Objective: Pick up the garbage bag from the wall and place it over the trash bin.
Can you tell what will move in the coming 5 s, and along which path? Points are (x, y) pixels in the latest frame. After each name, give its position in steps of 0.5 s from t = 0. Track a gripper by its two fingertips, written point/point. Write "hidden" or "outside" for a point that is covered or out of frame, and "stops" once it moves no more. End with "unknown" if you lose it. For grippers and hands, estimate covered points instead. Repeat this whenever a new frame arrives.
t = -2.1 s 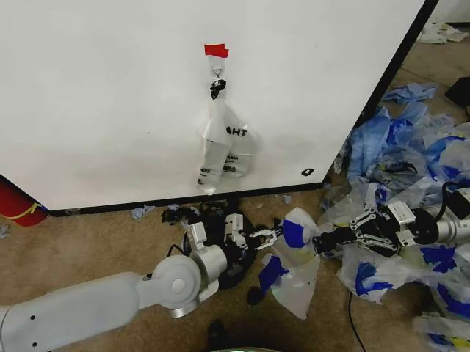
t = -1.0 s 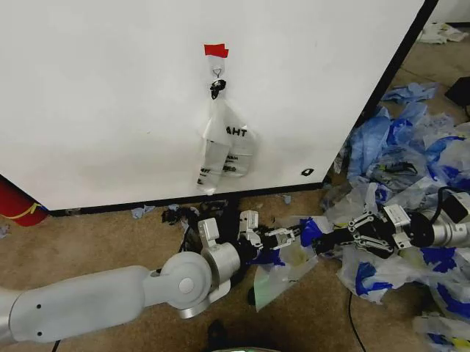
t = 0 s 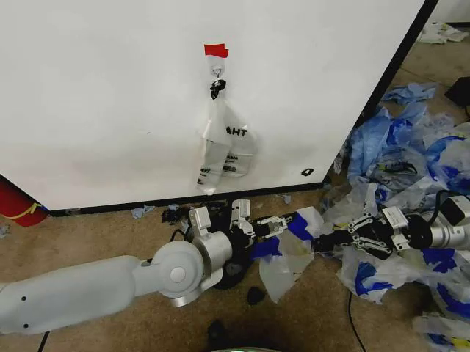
translucent plastic bag with blue tape: (289, 252) (289, 262) (289, 265) (287, 272) (286, 277) (286, 271) (286, 268) (288, 265) (294, 265) (303, 267) (306, 268)
robot's left gripper: (272, 218)/(296, 214) (270, 219)/(294, 215) (271, 227)/(295, 223) (274, 232)/(298, 228) (278, 234)/(303, 230) (284, 232)/(309, 228) (285, 232)/(310, 228) (284, 231)/(309, 227) (271, 229)/(295, 225) (268, 240)/(291, 237) (265, 243)/(288, 242)
robot's right gripper: (326, 240)/(326, 240) (325, 241)/(325, 242) (324, 242)/(324, 243) (323, 240)/(323, 240) (322, 240)/(322, 240) (320, 242)/(320, 242) (319, 242)/(319, 242) (323, 241)/(323, 241) (333, 248)/(333, 248) (341, 246)/(341, 246) (342, 244)/(342, 244)

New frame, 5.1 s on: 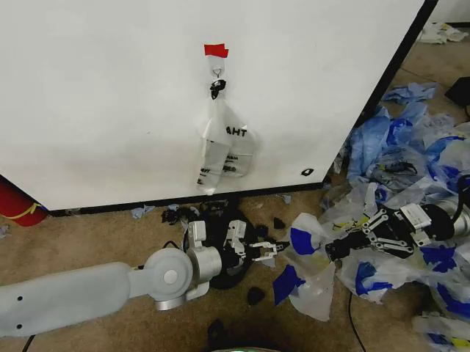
translucent plastic bag with blue tape: (306, 268) (303, 272) (302, 275) (301, 278) (299, 280) (291, 278) (290, 280) (295, 283) (306, 281) (305, 275) (305, 273)
robot's left gripper: (267, 245)/(289, 244) (267, 249)/(290, 249) (284, 241)/(308, 239) (285, 249)/(309, 248) (285, 243)/(309, 241) (282, 240)/(306, 238) (280, 247)/(304, 245) (281, 249)/(305, 246) (282, 247)/(305, 244) (290, 243)/(299, 242) (294, 243)/(294, 243)
robot's right gripper: (341, 245)/(341, 245) (336, 252)/(337, 252) (332, 256)/(333, 257) (331, 254)/(331, 254) (331, 254)/(331, 255) (327, 264)/(327, 264) (326, 259)/(326, 259) (329, 248)/(329, 248) (328, 241)/(328, 241) (325, 241)/(325, 241) (323, 240)/(323, 240)

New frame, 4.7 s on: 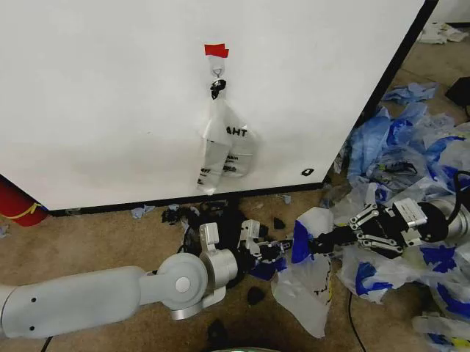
translucent plastic bag with blue tape: (305, 273) (304, 274) (300, 265) (295, 257) (289, 241) (283, 226) (279, 221) (275, 215) (267, 212) (241, 217) (230, 218)
robot's left gripper: (293, 242)/(297, 242) (294, 243)/(294, 243) (289, 242)/(289, 242) (277, 237)/(277, 237) (263, 226)/(263, 226) (248, 213)/(248, 213) (233, 212)/(233, 212) (227, 214)/(227, 214) (220, 193)/(220, 193) (203, 184)/(203, 184) (206, 184)/(206, 184)
robot's right gripper: (325, 240)/(325, 240) (322, 238)/(323, 239) (327, 222)/(327, 223) (336, 208)/(336, 208) (344, 201)/(344, 201) (350, 203)/(350, 203) (357, 197)/(357, 197) (362, 193)/(362, 193) (363, 197)/(363, 197) (366, 195)/(366, 195) (363, 192)/(363, 192)

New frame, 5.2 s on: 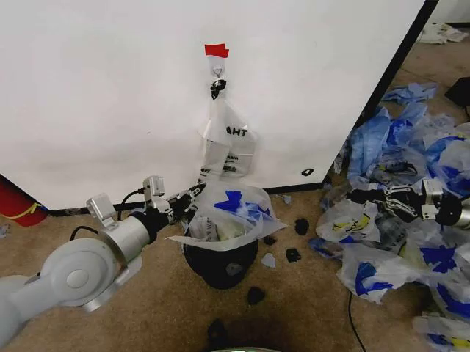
translucent plastic bag with blue tape: (229, 217) (227, 212) (225, 209) (220, 205) (214, 198) (208, 191) (221, 191) (223, 194) (224, 198) (224, 195) (228, 188)
robot's left gripper: (205, 184)/(205, 184) (205, 179)/(205, 179) (205, 177)/(205, 177) (201, 165)/(202, 165) (200, 142)/(200, 142) (210, 136)/(210, 136) (214, 139)/(214, 139) (220, 140)/(220, 140) (228, 150)/(228, 150) (226, 145)/(226, 145) (225, 139)/(225, 139)
robot's right gripper: (362, 193)/(362, 193) (366, 174)/(365, 177) (375, 164)/(369, 178) (348, 163)/(344, 173) (314, 172)/(305, 178) (296, 170)/(287, 176) (301, 170)/(292, 175) (301, 167)/(292, 172) (295, 171)/(284, 176) (281, 187)/(271, 197) (274, 197)/(263, 207)

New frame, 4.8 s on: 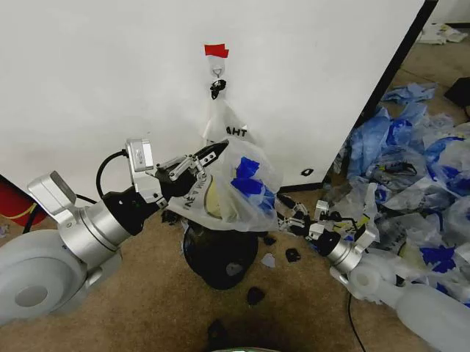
translucent plastic bag with blue tape: (231, 190) (224, 186) (218, 183) (216, 182) (216, 181) (216, 182) (216, 182) (216, 183) (216, 183) (225, 180) (243, 178)
robot's left gripper: (226, 142)/(226, 142) (223, 136)/(223, 136) (221, 130)/(221, 130) (219, 128)/(219, 128) (218, 127)/(219, 127) (220, 126)/(220, 126) (221, 129)/(221, 129) (219, 127)/(219, 127) (219, 130)/(219, 130) (220, 134)/(220, 134) (219, 136)/(219, 136)
robot's right gripper: (276, 193)/(267, 204) (269, 194)/(260, 202) (261, 195)/(258, 198) (256, 200)/(256, 200) (259, 203)/(256, 206) (259, 199)/(252, 207) (253, 199)/(246, 208) (238, 203)/(236, 207) (250, 199)/(250, 199) (271, 201)/(271, 201) (297, 200)/(297, 200)

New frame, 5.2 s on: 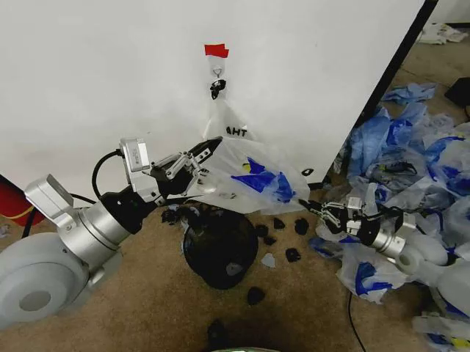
translucent plastic bag with blue tape: (250, 177) (257, 177) (258, 175) (258, 173) (252, 179) (246, 180) (242, 176) (237, 170) (238, 168) (239, 173) (240, 175)
robot's left gripper: (219, 137)/(219, 137) (217, 135)/(217, 135) (214, 133)/(214, 133) (209, 133)/(209, 133) (211, 137)/(211, 137) (211, 138)/(211, 138) (207, 133)/(207, 133) (192, 115)/(192, 115) (187, 108)/(187, 108) (197, 119)/(197, 119) (195, 118)/(195, 118)
robot's right gripper: (303, 201)/(303, 201) (316, 204)/(316, 204) (325, 203)/(325, 203) (325, 197)/(325, 197) (303, 192)/(303, 192) (292, 186)/(292, 186) (291, 183)/(291, 183) (292, 194)/(292, 194) (298, 204)/(298, 204) (294, 201)/(294, 201) (291, 200)/(289, 206)

